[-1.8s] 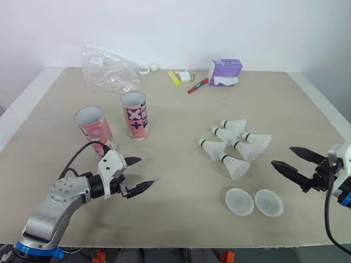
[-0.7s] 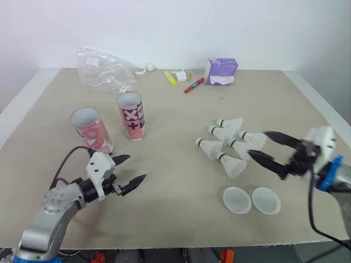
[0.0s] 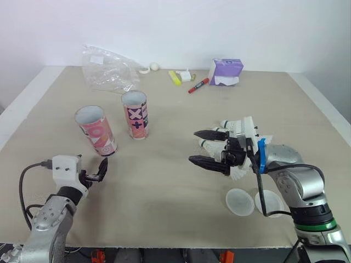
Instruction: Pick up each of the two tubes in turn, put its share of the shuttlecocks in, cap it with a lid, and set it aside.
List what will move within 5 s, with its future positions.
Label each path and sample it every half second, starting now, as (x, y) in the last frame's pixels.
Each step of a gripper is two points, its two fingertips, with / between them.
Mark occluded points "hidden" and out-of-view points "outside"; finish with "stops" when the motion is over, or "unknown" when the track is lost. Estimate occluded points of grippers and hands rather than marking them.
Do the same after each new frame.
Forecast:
pink patterned tube: (97, 131) (96, 129) (98, 129) (100, 128) (99, 127) (98, 126) (102, 127) (127, 141) (157, 161) (164, 166) (168, 165)
white shuttlecock: (235, 165) (235, 165) (235, 165) (235, 165) (235, 165) (235, 165) (235, 165) (235, 165) (235, 165) (237, 167) (241, 169)
white shuttlecock: (246, 150) (246, 150) (246, 150) (246, 150) (246, 150) (246, 150) (246, 150) (246, 150) (246, 150) (249, 151) (253, 153)
left gripper: (81, 156)/(107, 158) (86, 142)/(114, 147) (91, 135)/(119, 142) (94, 133)/(122, 140) (94, 133)/(121, 139) (93, 132)/(120, 138) (97, 133)/(122, 142) (118, 144)/(135, 162) (144, 161)/(148, 185) (148, 166)/(151, 188) (151, 166)/(154, 187)
right gripper: (194, 133)/(189, 158) (195, 135)/(189, 161) (195, 137)/(190, 162) (195, 137)/(189, 162) (194, 137)/(189, 162) (194, 137)/(188, 162) (195, 136)/(189, 162) (200, 143)/(195, 171) (208, 155)/(203, 186) (219, 155)/(210, 182) (244, 158)/(225, 174)

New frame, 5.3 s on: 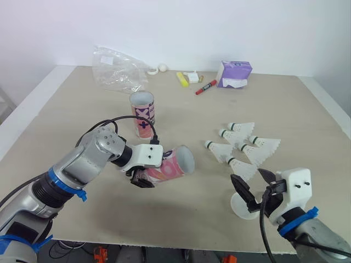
white shuttlecock: (241, 169) (241, 169) (241, 167) (240, 165) (224, 160) (208, 154) hidden hidden hidden hidden hidden
white shuttlecock: (219, 151) (219, 151) (219, 151) (219, 151) (221, 151) (222, 152) (222, 152) (222, 152) (222, 152) (223, 151) (230, 138)
right gripper: (258, 169)/(231, 175) (251, 170)/(224, 172) (244, 169)/(226, 169) (238, 167)/(230, 167) (224, 164)/(217, 165) (211, 160)/(205, 163) (195, 150)/(192, 179) (248, 146)/(224, 152) (233, 152)/(211, 155) (218, 150)/(207, 151) (220, 140)/(215, 141)

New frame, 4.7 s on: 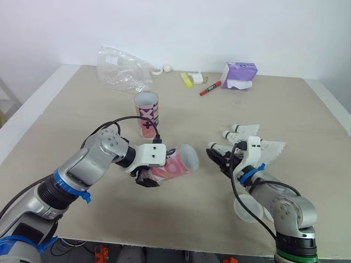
white shuttlecock: (224, 151) (234, 129) (215, 140) (193, 154) (187, 157) stops
white shuttlecock: (256, 155) (257, 155) (259, 155) (259, 155) (259, 155) (259, 155) (259, 155) (259, 155) (258, 154) (262, 155) (225, 149)
right gripper: (212, 149)/(206, 149) (225, 135)/(221, 136) (213, 147)/(210, 150) (196, 156)/(195, 166) (231, 147)/(220, 159) (284, 143)/(257, 150) (277, 160)/(253, 162) (264, 157)/(245, 157) (256, 154)/(248, 154) (256, 154)/(251, 155) (220, 155)/(216, 157)

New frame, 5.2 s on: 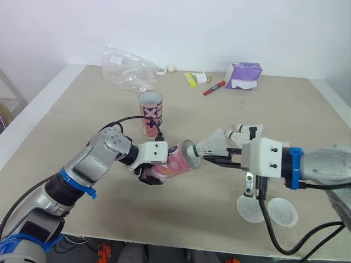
pink patterned tube: (175, 161) (176, 161) (176, 161) (176, 161) (173, 161) (171, 161) (175, 160) (175, 159) (173, 157) (184, 158) (196, 166)
white shuttlecock: (210, 146) (189, 155) (189, 155) hidden hidden hidden hidden (186, 155) (179, 148) (186, 148) (199, 159)
white plastic lid: (252, 209) (252, 209) (252, 209) (252, 209) (248, 206) (245, 204) (248, 206) (251, 208) (253, 209) (255, 212) (255, 212)
left gripper: (161, 162)/(163, 184) (161, 162)/(163, 184) (161, 162)/(164, 184) (161, 162)/(164, 184) (159, 161)/(161, 183) (157, 161)/(160, 182) (160, 162)/(163, 183) (162, 161)/(165, 182) (166, 159)/(170, 181) (185, 161)/(190, 183) (194, 166)/(200, 189)
right gripper: (206, 155)/(202, 157) (199, 138)/(197, 169) (211, 133)/(209, 147) (178, 154)/(178, 158) (162, 156)/(163, 159) (159, 156)/(160, 159) (170, 154)/(171, 157) (196, 150)/(197, 154) (206, 150)/(206, 154) (235, 173)/(235, 176) (246, 181)/(246, 188)

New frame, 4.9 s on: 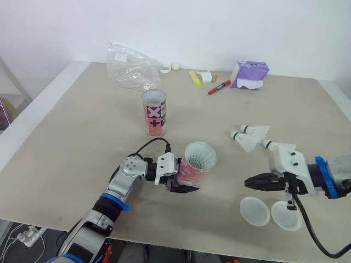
white plastic lid: (255, 212) (256, 212) (256, 212) (254, 211) (240, 186) (210, 153) (203, 154) (205, 154) (204, 154) (201, 154) (200, 155)
right gripper: (245, 181)/(245, 185) (251, 181)/(249, 199) (253, 185)/(251, 207) (249, 193)/(248, 204) (234, 170)/(234, 174) (203, 135)/(203, 139) (197, 139)/(197, 144) (198, 139)/(198, 144) (201, 127)/(202, 137) (195, 139)/(196, 147) (191, 151)/(192, 155)

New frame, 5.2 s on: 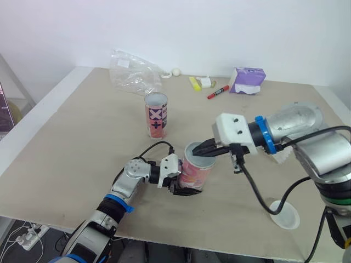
pink patterned tube: (197, 167) (199, 167) (196, 168) (195, 167) (190, 166) (185, 163) (199, 157) (225, 147) (282, 144) (347, 168) (347, 163)
white plastic lid: (200, 155) (202, 155) (199, 156) (197, 156) (192, 154) (187, 151) (204, 144) (235, 133) (282, 123) hidden hidden
left gripper: (197, 168)/(202, 191) (197, 169)/(203, 192) (186, 165)/(189, 194) (174, 166)/(175, 194) (168, 169)/(170, 198) (168, 169)/(170, 198) (169, 169)/(171, 198) (170, 168)/(172, 197) (174, 166)/(177, 195) (181, 162)/(185, 192) (181, 162)/(185, 192)
right gripper: (192, 151)/(193, 155) (234, 125)/(234, 129) (220, 169)/(216, 187) (203, 171)/(193, 194) (191, 168)/(178, 190) (182, 165)/(170, 187) (192, 159)/(178, 178) (215, 150)/(198, 165) (270, 146)/(250, 156) (344, 157)/(324, 164) (342, 155)/(321, 161)

